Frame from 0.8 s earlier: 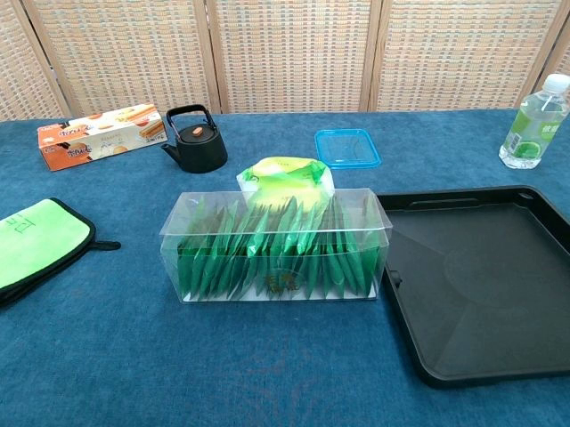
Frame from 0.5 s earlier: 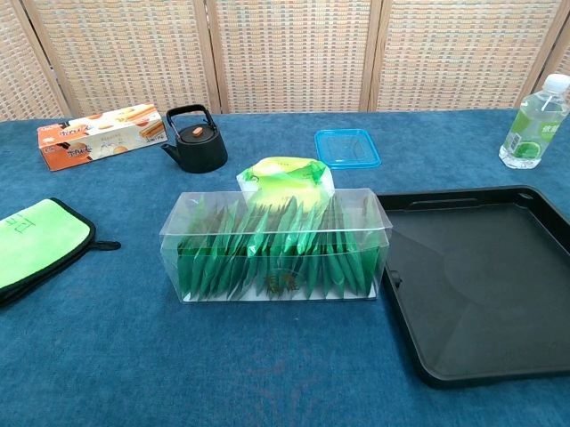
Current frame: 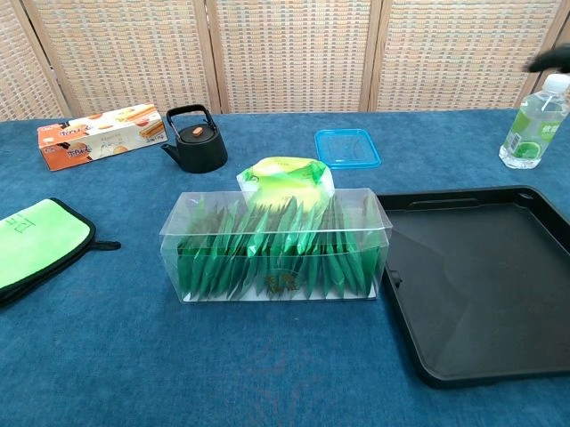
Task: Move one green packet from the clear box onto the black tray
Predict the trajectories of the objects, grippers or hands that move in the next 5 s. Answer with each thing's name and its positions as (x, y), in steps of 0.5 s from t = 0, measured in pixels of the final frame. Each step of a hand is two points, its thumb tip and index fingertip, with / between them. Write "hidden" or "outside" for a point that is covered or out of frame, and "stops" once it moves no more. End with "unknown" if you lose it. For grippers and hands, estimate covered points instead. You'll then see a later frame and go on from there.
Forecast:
clear plastic box with hinged lid: (276, 245) (276, 245) (276, 245) (276, 245) (270, 238) (269, 224) (269, 213) (269, 219) stops
five-fingered robot hand: (568, 173)/(526, 68) (385, 210)/(309, 106) (327, 234)/(269, 149) (322, 241)/(272, 165) (313, 218)/(271, 173) (310, 159)/(281, 123) (305, 114)/(285, 82) (293, 142)/(262, 102) (287, 222)/(240, 195) (289, 231)/(248, 206) (289, 237)/(255, 217)

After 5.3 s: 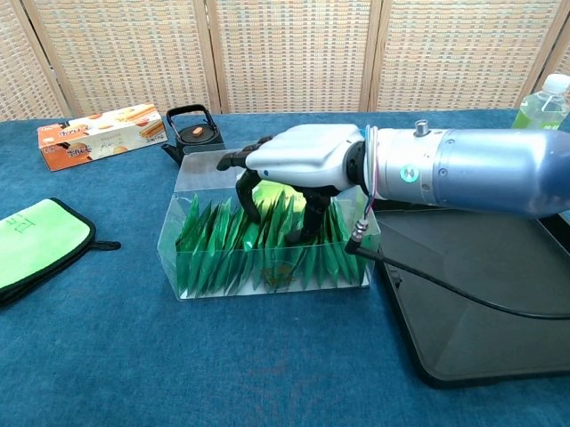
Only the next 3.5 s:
green packet: (269, 241) (269, 241) (266, 235) (269, 199) (328, 104) (426, 137) (444, 216) (415, 255)
green packet: (281, 239) (278, 239) (275, 234) (278, 199) (345, 110) (440, 146) (465, 225) (448, 266)
green packet: (291, 241) (286, 241) (282, 236) (285, 200) (358, 113) (453, 148) (496, 228) (505, 276)
five-fingered robot hand: (286, 238)/(258, 222) (278, 233)/(267, 225) (273, 225)/(266, 222) (268, 185)/(263, 181) (364, 78)/(355, 68) (473, 110)/(459, 100) (512, 161)/(490, 147) outside

